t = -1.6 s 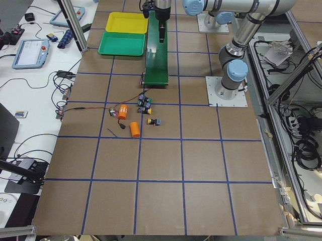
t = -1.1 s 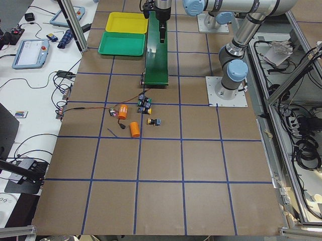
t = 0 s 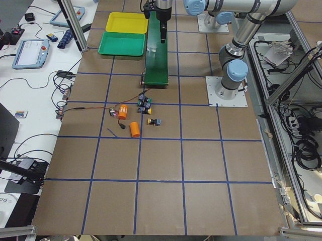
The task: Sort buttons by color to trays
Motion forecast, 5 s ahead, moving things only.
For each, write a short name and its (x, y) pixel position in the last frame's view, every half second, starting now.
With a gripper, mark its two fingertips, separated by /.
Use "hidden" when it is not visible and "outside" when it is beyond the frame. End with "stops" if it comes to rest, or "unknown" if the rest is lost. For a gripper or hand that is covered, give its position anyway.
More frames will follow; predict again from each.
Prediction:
robot's left gripper: (163, 43)/(163, 33) (164, 43)/(164, 33) (165, 45)/(164, 34) (162, 62)/(158, 51) (156, 88)/(151, 76) (145, 117)/(142, 104) (138, 133)/(136, 120) (135, 134)/(132, 121) stops

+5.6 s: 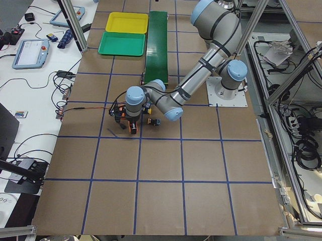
plain orange cylinder: (133, 127) (125, 98) (130, 83) (142, 77) (148, 74) (153, 73) (155, 74) hidden hidden hidden (156, 67)
robot's left gripper: (132, 131)/(131, 119) (122, 100)/(123, 89) (123, 85)/(125, 74) (140, 80)/(141, 70) (150, 81)/(151, 70) (152, 78)/(153, 68) (154, 80)/(155, 70) (155, 78)/(157, 67) (146, 81)/(146, 70) (133, 97)/(133, 86) (124, 110)/(125, 99)

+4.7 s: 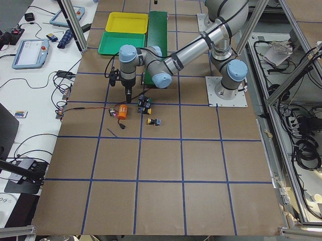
plain orange cylinder: hidden (156, 67) (156, 65) (156, 64) (156, 62) (156, 60) (156, 59) (156, 57) (156, 56) (156, 54) (156, 53)
orange cylinder with white lettering: (123, 111) (123, 111) (123, 111) (123, 111) (123, 111) (124, 109) (127, 104) (129, 99) (139, 87) (150, 74) (153, 74)
robot's left gripper: (129, 102)/(129, 91) (122, 113)/(123, 101) (120, 117)/(123, 105) (118, 116)/(121, 104) (119, 115)/(122, 103) (120, 117)/(122, 105) (122, 117)/(124, 106) (127, 107)/(129, 96) (140, 89)/(141, 78) (149, 80)/(150, 70) (153, 80)/(153, 69)

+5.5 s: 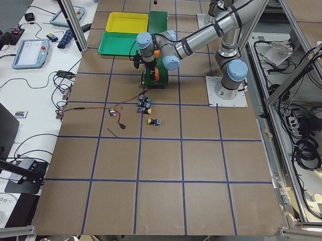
plain orange cylinder: (156, 51) hidden hidden hidden hidden (156, 44) (156, 43) hidden hidden hidden hidden
orange cylinder with white lettering: (155, 74) (156, 73) (156, 71) (156, 69) (156, 68) (156, 66) (156, 64) (156, 63) (156, 61) (156, 60) (156, 59)
yellow push button: (154, 122) (154, 122) (154, 122) (154, 122) (154, 122) (154, 122) (154, 118) (152, 99) (150, 81) (150, 72) (152, 73)
robot's left gripper: (154, 80)/(154, 69) (148, 76)/(148, 65) (146, 92)/(144, 79) (145, 115)/(144, 102) (149, 126)/(149, 113) (151, 128)/(151, 116) (152, 124)/(152, 119) (144, 108)/(144, 103) (143, 80)/(143, 76) (150, 75)/(150, 70) (153, 78)/(152, 73)

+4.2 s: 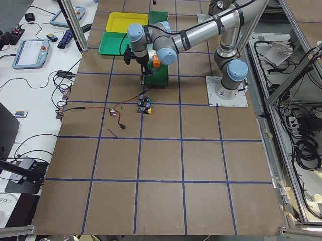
plain orange cylinder: hidden hidden hidden hidden hidden (157, 32) (157, 31) (157, 30) (157, 28) (157, 27) (157, 26)
orange cylinder with white lettering: (156, 61) (156, 59) (156, 58) (156, 56) (156, 55) (156, 53) (156, 51) (156, 50) (156, 48) (156, 46) (156, 45)
yellow push button: (149, 72) (151, 72) (152, 73) (154, 73) hidden hidden hidden (154, 66) (154, 64) (154, 63) hidden
yellow push button: (145, 110) (145, 110) (145, 110) (145, 110) (145, 110) (145, 110) (145, 110) (145, 110) (145, 110) (144, 108) (143, 102)
robot's left gripper: (147, 75)/(147, 70) (152, 76)/(152, 72) (152, 78)/(152, 72) (145, 81)/(145, 70) (142, 99)/(142, 87) (141, 114)/(143, 102) (142, 114)/(143, 105) (142, 115)/(143, 105) (143, 116)/(144, 107) (143, 115)/(144, 108) (142, 114)/(143, 110)

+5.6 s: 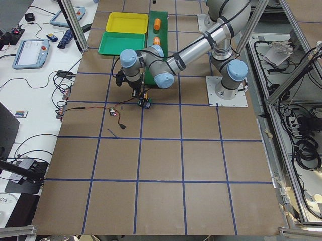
plain orange cylinder: (157, 24) (157, 23) (157, 21) (157, 20) (157, 19) (157, 18) (157, 16) (157, 15) (157, 14) stops
orange cylinder with white lettering: (156, 43) hidden hidden hidden hidden hidden hidden (157, 33) (157, 31) stops
yellow push button: hidden hidden (154, 55) hidden hidden hidden hidden (155, 47) (155, 45) stops
yellow push button: (141, 95) (147, 84) (152, 76) (153, 75) (153, 74) (154, 73) hidden hidden (154, 66) stops
robot's left gripper: (139, 98)/(140, 93) (144, 79)/(145, 75) (151, 78)/(152, 75) (152, 80)/(152, 72) (145, 78)/(146, 67) (138, 96)/(140, 84) (141, 109)/(142, 99) (142, 112)/(144, 102) (141, 110)/(143, 100) (142, 110)/(143, 102) (142, 109)/(143, 104)
robot's right gripper: (154, 4)/outside (154, 3)/outside (154, 3)/outside (155, 4)/outside (154, 3)/outside (151, 0)/outside (151, 0)/outside (152, 4)/outside (152, 11)/(152, 5) (149, 23)/(150, 16) (149, 34)/(150, 28)

